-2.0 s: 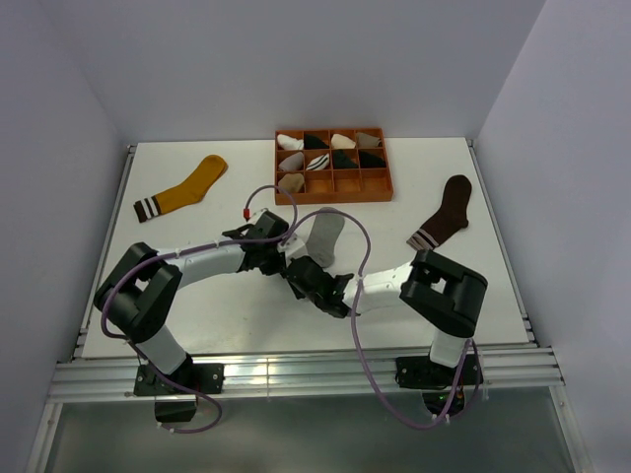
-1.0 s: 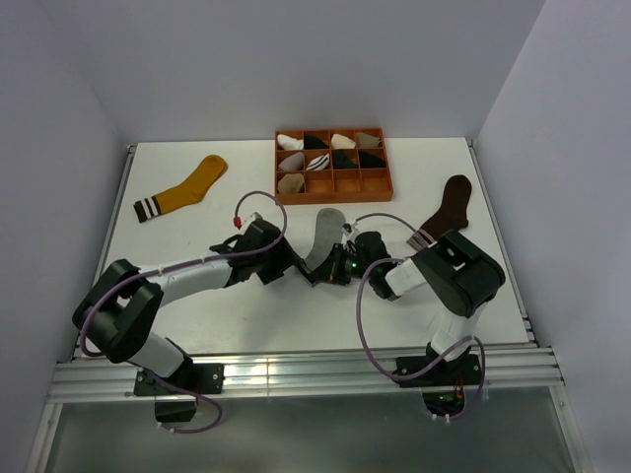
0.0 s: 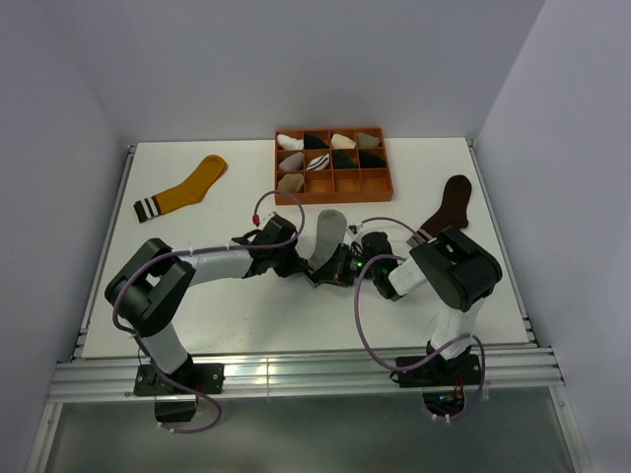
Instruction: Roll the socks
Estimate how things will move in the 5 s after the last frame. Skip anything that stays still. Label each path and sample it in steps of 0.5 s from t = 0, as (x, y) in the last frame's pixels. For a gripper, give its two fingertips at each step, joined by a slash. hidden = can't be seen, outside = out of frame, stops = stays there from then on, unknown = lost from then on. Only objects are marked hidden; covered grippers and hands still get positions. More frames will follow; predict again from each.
robot's left gripper: (304, 268)/(305, 267) (301, 268)/(301, 268) (300, 269)/(301, 268) (300, 269)/(301, 269) (298, 268)/(300, 267) (278, 275)/(299, 262) (285, 273)/(305, 259) (292, 275)/(308, 264) (303, 269)/(307, 266) stops
robot's right gripper: (313, 277)/(314, 277) (306, 282)/(316, 279) (301, 289)/(312, 281) (302, 285)/(311, 279) (308, 278)/(308, 278) (311, 278)/(311, 278) (313, 278)/(313, 279) (312, 279)/(312, 279) (313, 275)/(317, 276) (307, 274)/(315, 270) (309, 282)/(318, 277)

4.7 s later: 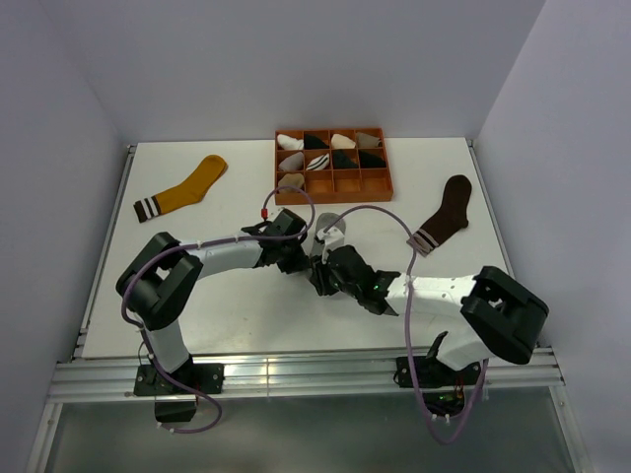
grey sock: (324, 248) (324, 248) (322, 248) (314, 250) (305, 252) stops
robot's left gripper: (303, 268)/(308, 266) (303, 268)/(307, 266) (295, 269)/(305, 264) (266, 278)/(285, 264) (267, 279)/(283, 267) (276, 273)/(285, 265) (282, 269)/(285, 267) (284, 267)/(287, 265) (285, 267)/(288, 265) (286, 267)/(289, 265) (279, 268)/(287, 262)
robot's right gripper: (310, 278)/(319, 274) (307, 281)/(317, 275) (309, 276)/(309, 276) (297, 282)/(297, 282) (294, 281)/(294, 281) (294, 280)/(294, 280) (299, 278)/(304, 278) (296, 283)/(305, 277) (290, 281)/(300, 273) (292, 279)/(301, 272) (296, 273)/(296, 273)

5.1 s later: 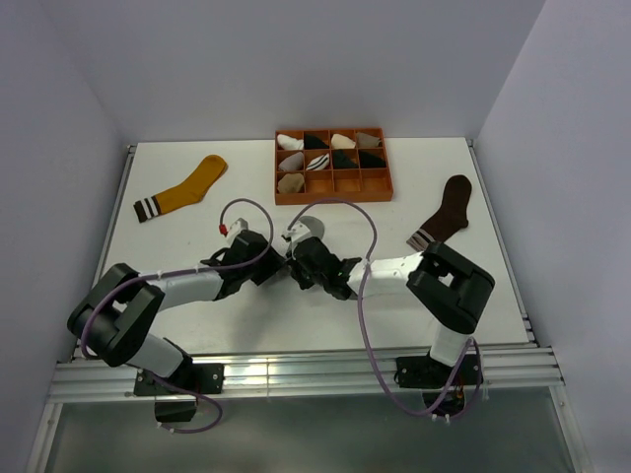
grey sock: (305, 249) (299, 247) (297, 248) (297, 248) (298, 248) (296, 249) (298, 249) (297, 249) (296, 249) (293, 250) (290, 256)
robot's left gripper: (274, 271)/(286, 261) (265, 275)/(280, 262) (272, 273)/(285, 262) (277, 270)/(286, 260) (285, 263)/(285, 262) (285, 263)/(286, 263) (285, 264)/(285, 264) (285, 265)/(286, 264) (285, 265)/(286, 264) (277, 268)/(284, 264) (253, 275)/(270, 263)

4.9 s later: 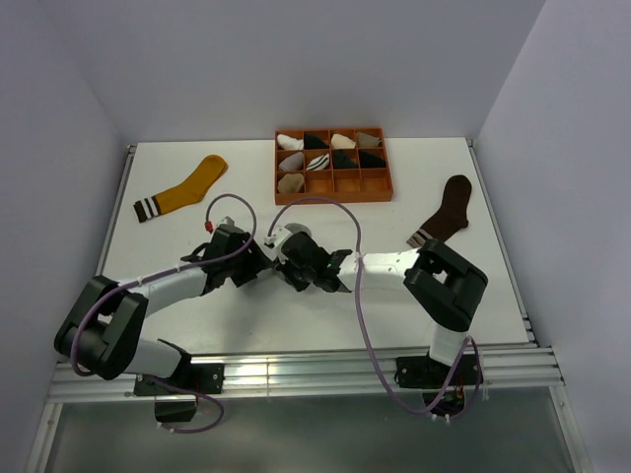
grey sock: (291, 255) (287, 265) (285, 267) (284, 267) (284, 267) (284, 267) (286, 266) (287, 264) (283, 268) stops
robot's left gripper: (255, 274)/(271, 263) (260, 266)/(270, 259) (279, 252)/(280, 251) (280, 251)/(282, 251) (274, 253)/(281, 250) (269, 256)/(276, 253) (285, 250)/(285, 250) (287, 249)/(288, 249) (281, 248)/(287, 246) (257, 262)/(275, 252) (251, 277)/(266, 263)

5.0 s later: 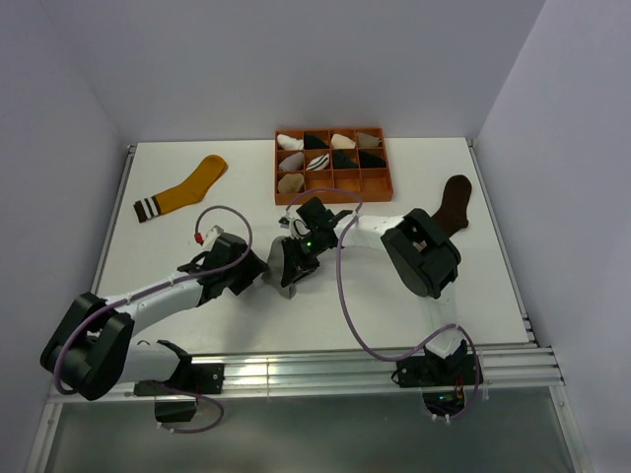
grey sock: (281, 268) (284, 267) (286, 266) (289, 262) (292, 258) (290, 258) (289, 257) (286, 260) (283, 266) stops
robot's left gripper: (251, 280)/(267, 265) (265, 278)/(270, 273) (273, 270)/(274, 270) (275, 267)/(275, 266) (276, 267)/(276, 267) (276, 267)/(276, 266) (275, 266)/(276, 265) (250, 269)/(265, 260) (241, 273)/(255, 262) (249, 273)/(261, 264) (259, 276)/(272, 266)
robot's right gripper: (284, 285)/(287, 285) (282, 285)/(285, 284) (287, 284)/(294, 279) (284, 288)/(296, 272) (277, 293)/(287, 277) (281, 288)/(292, 273) (286, 281)/(290, 276) stops

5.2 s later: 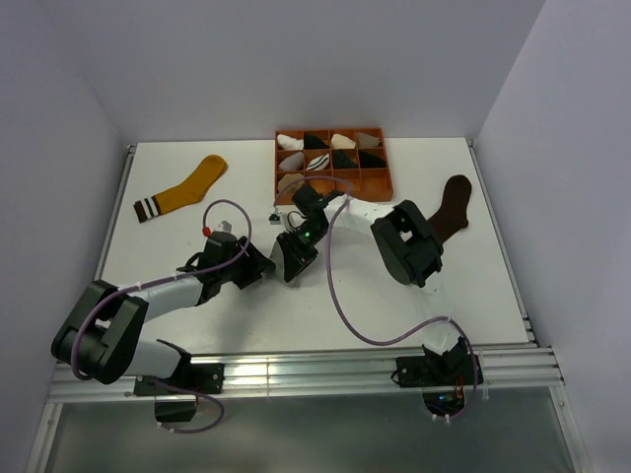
robot's left gripper: (261, 275)/(274, 264) (260, 275)/(274, 262) (266, 271)/(276, 261) (269, 269)/(280, 258) (250, 270)/(264, 259) (267, 254)/(274, 249) (280, 251)/(281, 251) (283, 251)/(284, 251) (283, 252)/(286, 250) (265, 254)/(277, 245) (235, 258)/(250, 241)

